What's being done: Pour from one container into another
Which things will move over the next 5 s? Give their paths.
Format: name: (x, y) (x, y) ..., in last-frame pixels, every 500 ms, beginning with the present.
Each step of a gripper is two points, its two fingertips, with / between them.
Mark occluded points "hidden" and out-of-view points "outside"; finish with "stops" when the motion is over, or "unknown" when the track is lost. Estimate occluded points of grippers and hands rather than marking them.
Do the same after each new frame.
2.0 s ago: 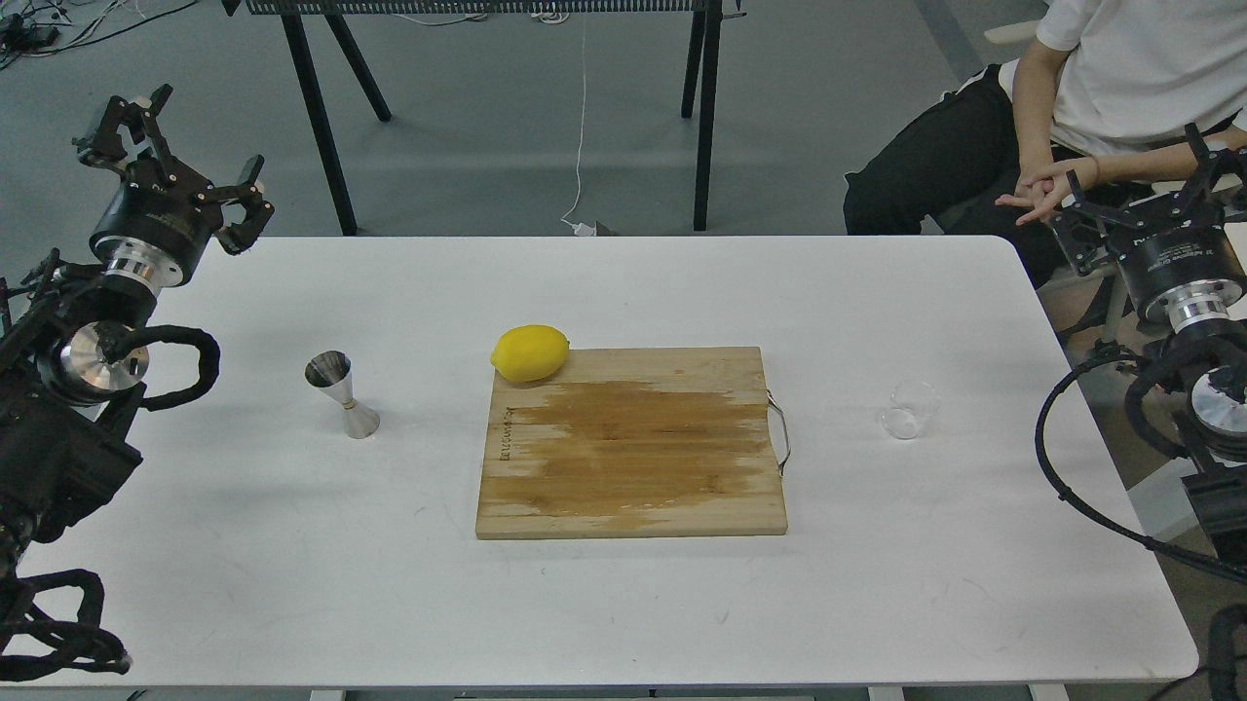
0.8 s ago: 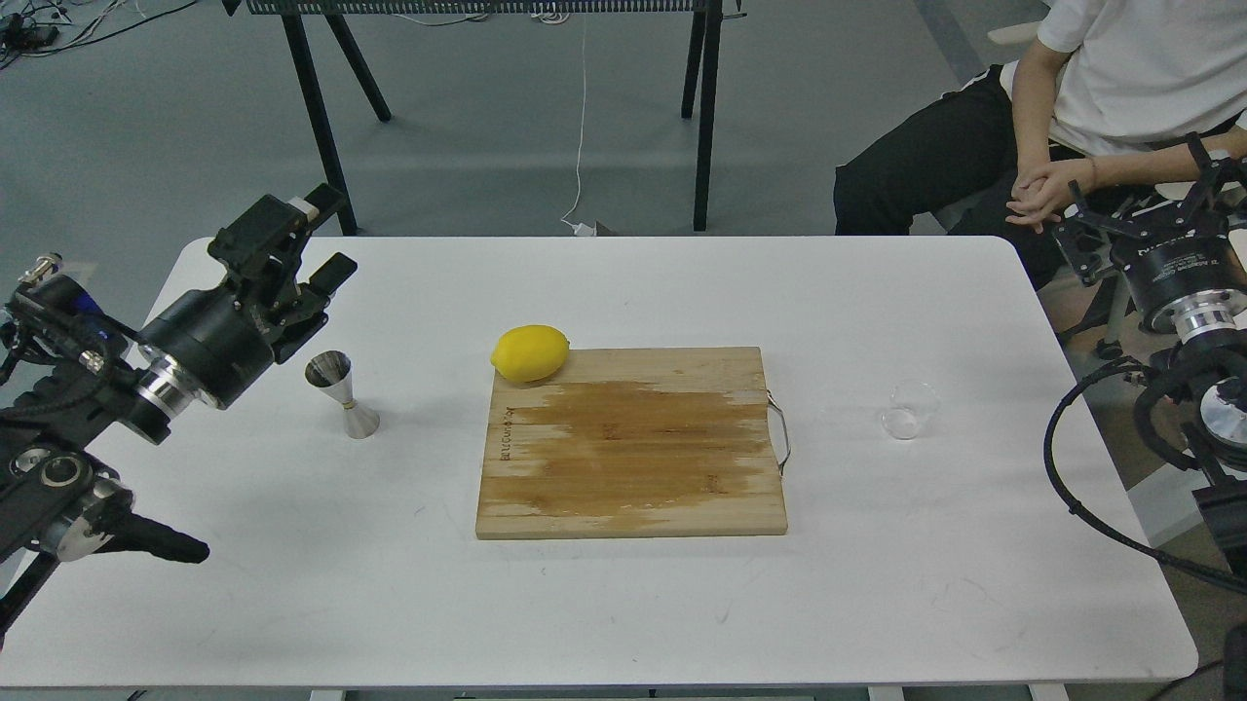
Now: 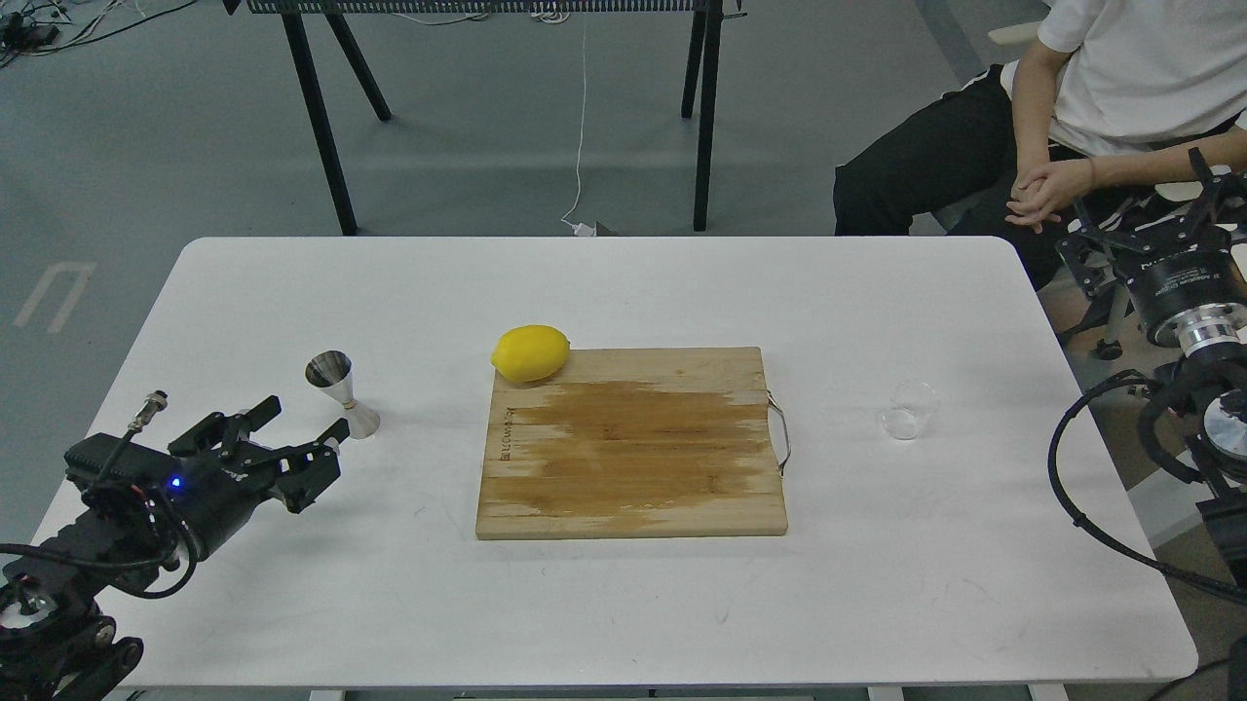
steel jigger: (341, 393) (341, 393) (342, 392) (359, 368) (463, 309) (549, 340) (617, 376) (643, 397) (640, 403) stops
robot's left gripper: (347, 425)/(289, 404) (369, 412)/(314, 393) (366, 394)/(346, 388) (368, 375)/(362, 373) (476, 314)/(471, 311) (644, 387)/(640, 384) (656, 401)/(648, 395) (666, 411)/(639, 392) (694, 414)/(645, 376) (638, 416)/(589, 377) (587, 424)/(540, 381)
robot's right gripper: (1195, 150)/(1086, 191) (1201, 151)/(1091, 192) (1203, 151)/(1093, 193) (1204, 154)/(1094, 195) (1225, 161)/(1113, 202) (1229, 173)/(1118, 214) (1231, 179)/(1120, 219) (1237, 177)/(1125, 218) (1235, 184)/(1124, 225) (1238, 203)/(1129, 243) outside/(1174, 262)

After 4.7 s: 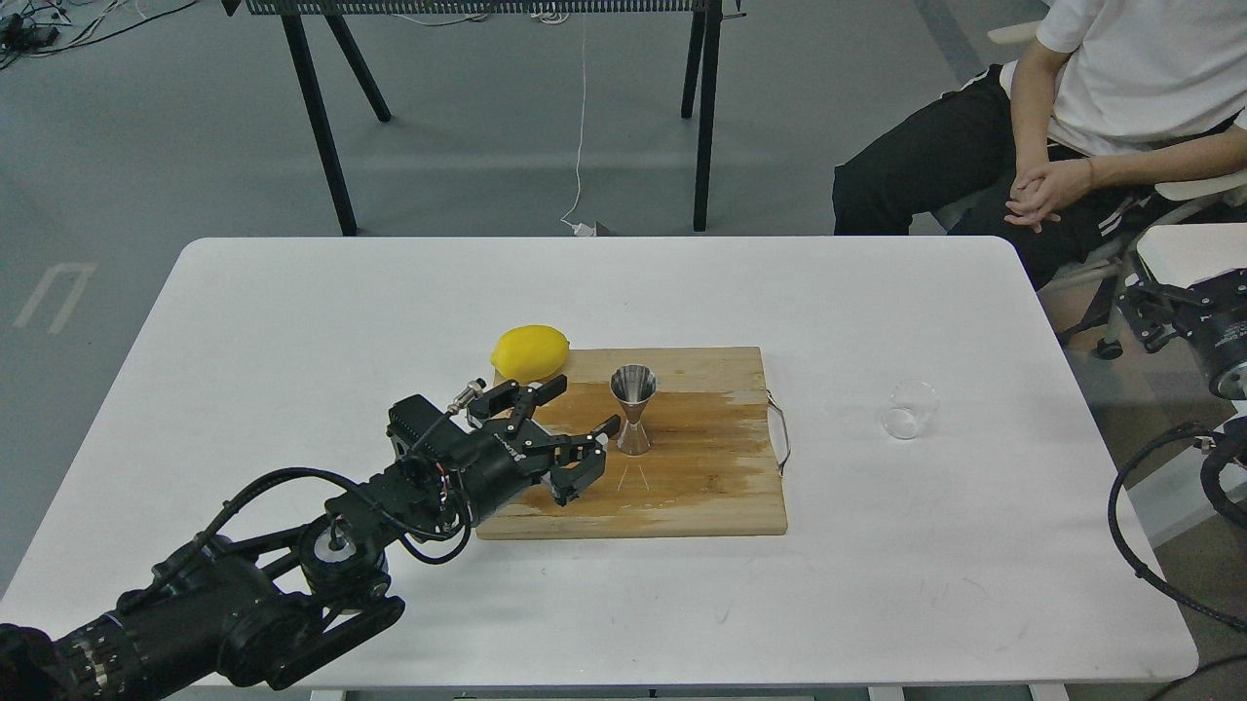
small clear glass cup: (908, 409) (908, 409) (908, 409) (908, 409) (908, 409) (908, 409) (905, 408) (893, 379) (827, 328) (705, 318) (674, 330)
robot's left gripper: (611, 426)/(562, 387) (560, 374)/(512, 344) (353, 156)/(376, 219) (241, 131)/(324, 190) (215, 144)/(304, 197) (211, 142)/(300, 195) (204, 146)/(293, 199) (196, 140)/(286, 193) (187, 137)/(278, 190) (176, 134)/(268, 187) (172, 137)/(264, 190)
robot's right gripper: outside/(1146, 250) outside/(1220, 269) outside/(1180, 372) (1139, 399)/(1043, 418) (1018, 414)/(938, 421) (969, 415)/(897, 419) (926, 393)/(889, 395) (895, 374)/(866, 377) (835, 282)/(808, 297) (695, 288)/(676, 313) (660, 295)/(648, 323)

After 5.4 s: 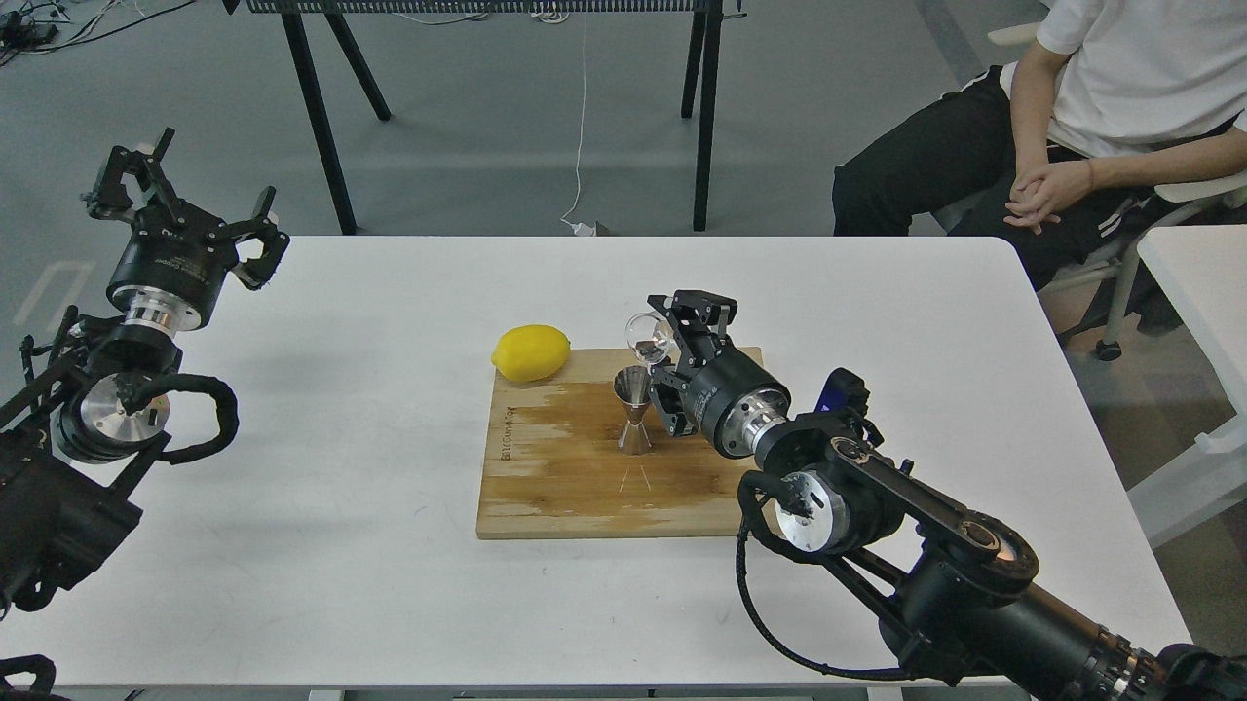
small clear glass cup: (651, 339) (645, 339) (643, 336) (645, 332) (648, 328) (651, 323) (648, 321) (639, 320) (645, 319) (705, 324) (824, 344)
robot's left gripper: (170, 137)/(263, 190) (168, 139)/(261, 192) (166, 139)/(259, 192) (165, 139)/(258, 192) (160, 147)/(253, 199) (156, 147)/(249, 198) (156, 147)/(250, 198) (156, 147)/(250, 198) (153, 146)/(248, 197) (127, 132)/(227, 181) (132, 133)/(231, 183)
robot's right gripper: (650, 303)/(642, 331) (635, 304)/(632, 331) (639, 294)/(640, 319) (637, 297)/(640, 321) (638, 297)/(645, 320) (635, 295)/(643, 317) (624, 307)/(634, 327) (619, 304)/(630, 323) (611, 298)/(625, 316) (689, 278)/(692, 304) (852, 294)/(827, 314)

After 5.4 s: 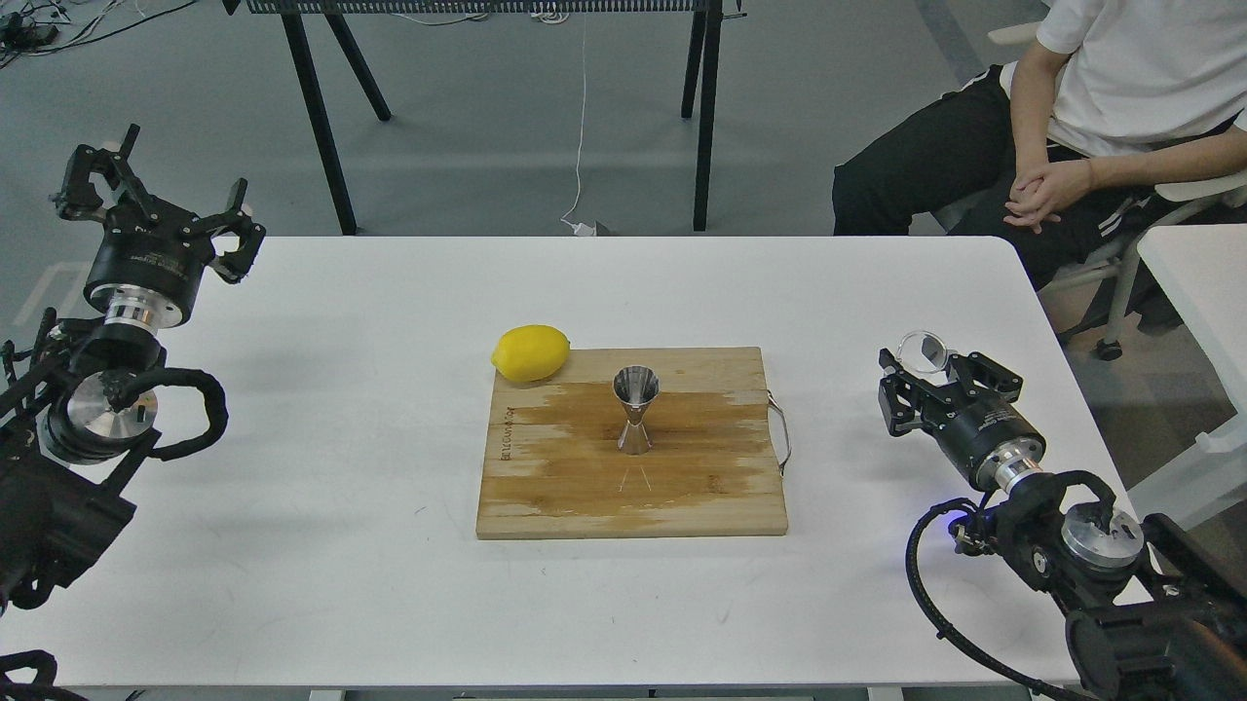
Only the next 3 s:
small clear glass cup: (922, 360) (927, 389) (929, 410) stops
robot's right gripper: (922, 338)/(893, 346) (926, 383)/(896, 387) (938, 407)/(896, 411) (952, 411)/(892, 416) (934, 409)/(904, 411) (962, 411)/(894, 415) (969, 363)/(897, 373)

